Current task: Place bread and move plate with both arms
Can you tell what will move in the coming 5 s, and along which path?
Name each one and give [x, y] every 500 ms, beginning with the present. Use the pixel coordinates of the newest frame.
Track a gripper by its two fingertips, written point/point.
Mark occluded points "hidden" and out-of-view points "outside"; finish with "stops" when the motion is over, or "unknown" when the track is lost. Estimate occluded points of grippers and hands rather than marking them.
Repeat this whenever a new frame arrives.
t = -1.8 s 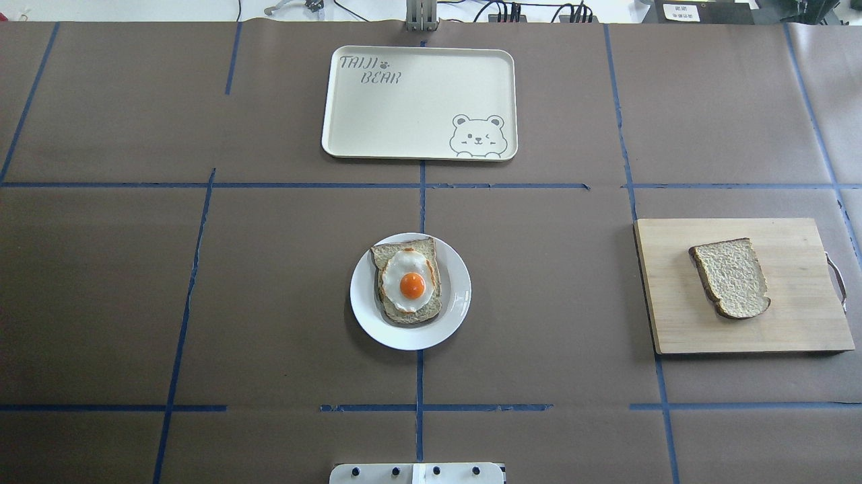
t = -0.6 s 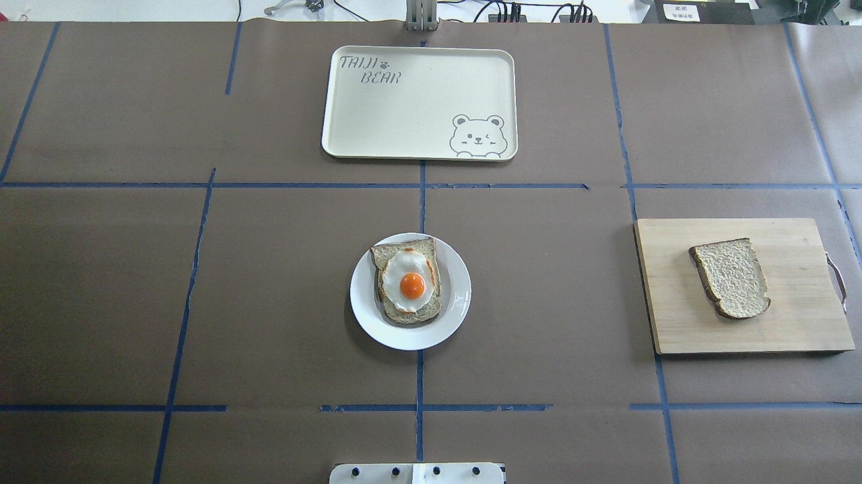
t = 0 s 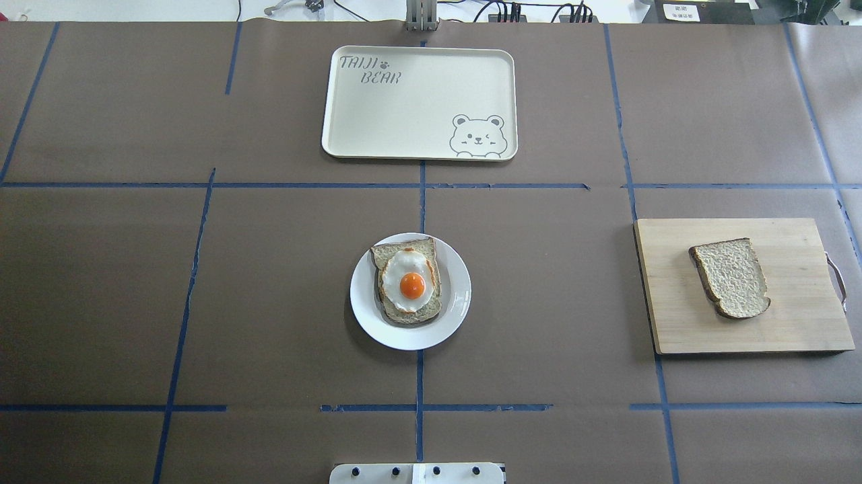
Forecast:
plain bread slice: [730, 278] [730, 278] [730, 278] [730, 278] [730, 278] [730, 278] [726, 278] [718, 278] [685, 266] [618, 238] [509, 241]
robot's right gripper: outside [809, 230]/[856, 233] [767, 255]/[796, 256] [754, 264]/[799, 265] [751, 268]/[785, 268] [747, 274]/[778, 274] [746, 278]/[765, 277] [751, 279]/[753, 279] [736, 272]/[738, 272] [666, 235]/[667, 235] [525, 244]/[527, 244]

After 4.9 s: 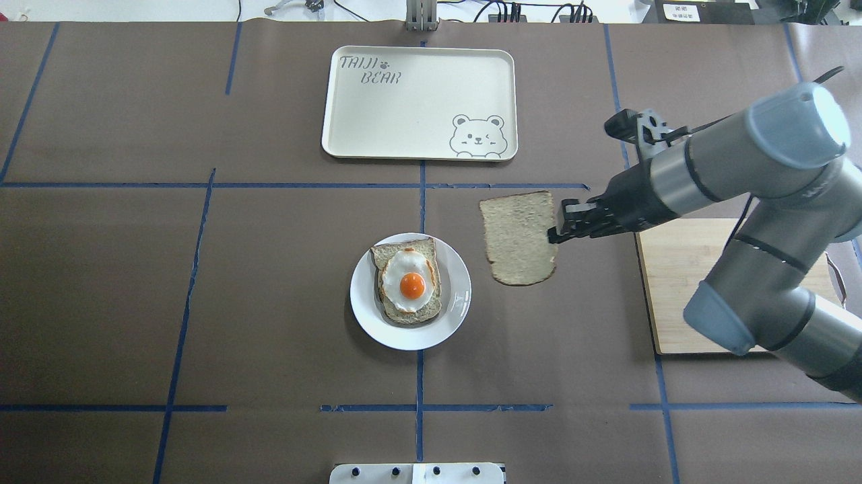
plain bread slice: [520, 238] [453, 259] [407, 277] [409, 282] [407, 279] stops
robot's left gripper: outside outside outside outside outside outside outside outside outside [135, 237]/[186, 226] [264, 238]/[307, 221]
robot's right gripper: [547, 239]/[549, 239] [447, 266]/[449, 266] [438, 277]/[440, 277] [441, 283]/[443, 283] [439, 278]/[441, 278] [438, 274]/[439, 274] [429, 276]/[450, 275] [423, 275]/[470, 272] [517, 252]/[562, 255] [642, 209]/[688, 221] [681, 211]/[727, 219]

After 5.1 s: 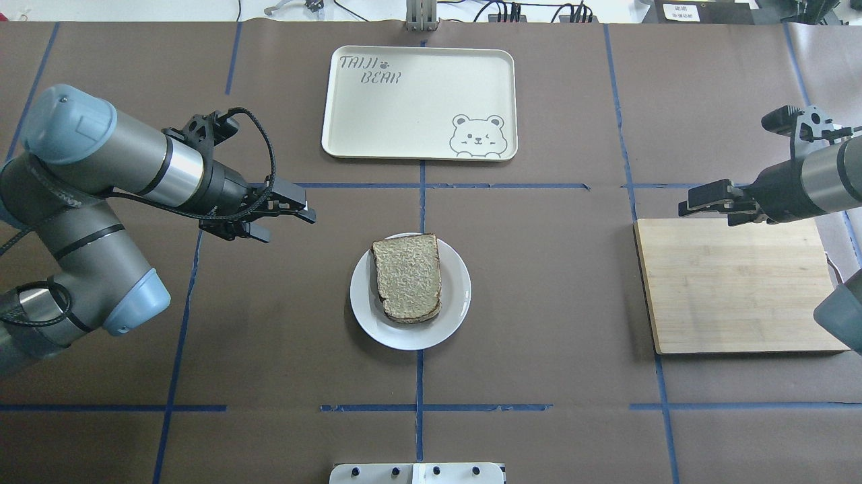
robot's left gripper: [271, 236]/[313, 219] [305, 237]/[335, 219] [328, 273]/[354, 255] [337, 294]/[361, 279] [348, 297]/[368, 284] [353, 301]/[372, 290] [359, 302]/[373, 294] [362, 304]/[372, 299] stops

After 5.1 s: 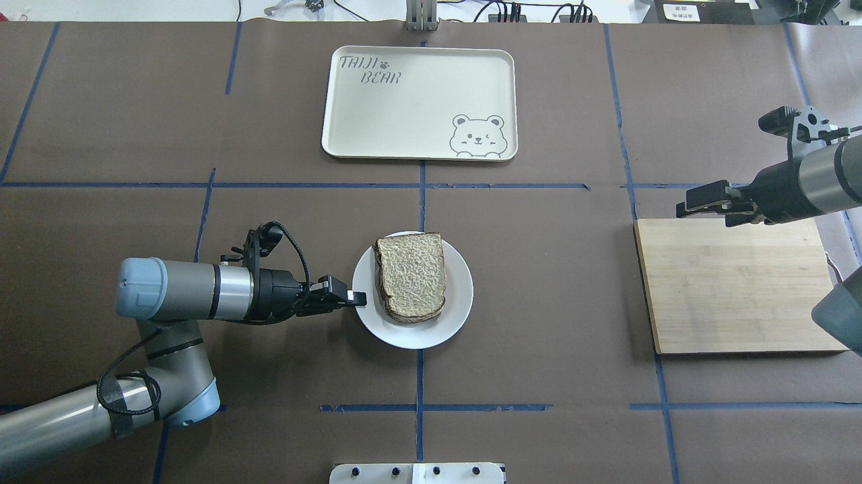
plain bread slice: [411, 274] [413, 266] [413, 191] [419, 114] [421, 88] [412, 85] [409, 86] stops
white round plate: [414, 290] [415, 282] [417, 211] [424, 137] [426, 108] [417, 102] stops
bread slice with fried egg: [411, 280] [412, 272] [411, 201] [418, 127] [419, 100] [410, 97] stops
robot's left gripper: [365, 301]/[366, 300] [367, 294]/[368, 293] [368, 237]/[369, 236] [381, 151]/[382, 150] [395, 124]/[396, 122] [385, 124]/[386, 122] [386, 125]/[387, 123] [387, 132]/[387, 130] [384, 139]/[389, 129] [382, 142]/[391, 121] [368, 148]/[377, 123]

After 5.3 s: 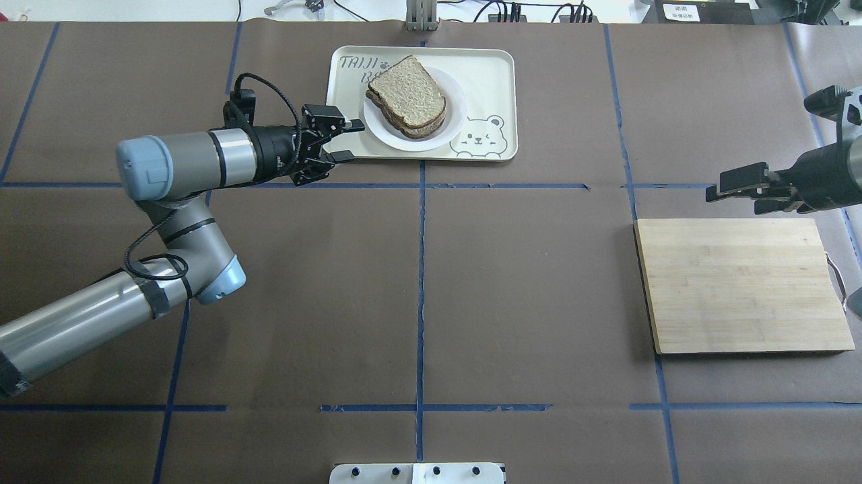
robot's left gripper: [352, 153]/[361, 125] [248, 120]/[261, 93] [99, 87]/[121, 74] outside/[8, 86] outside outside outside outside outside outside outside
robot's right gripper: [708, 196]/[754, 207] [772, 178]/[822, 183] [828, 188]/outside outside outside outside outside outside outside outside outside

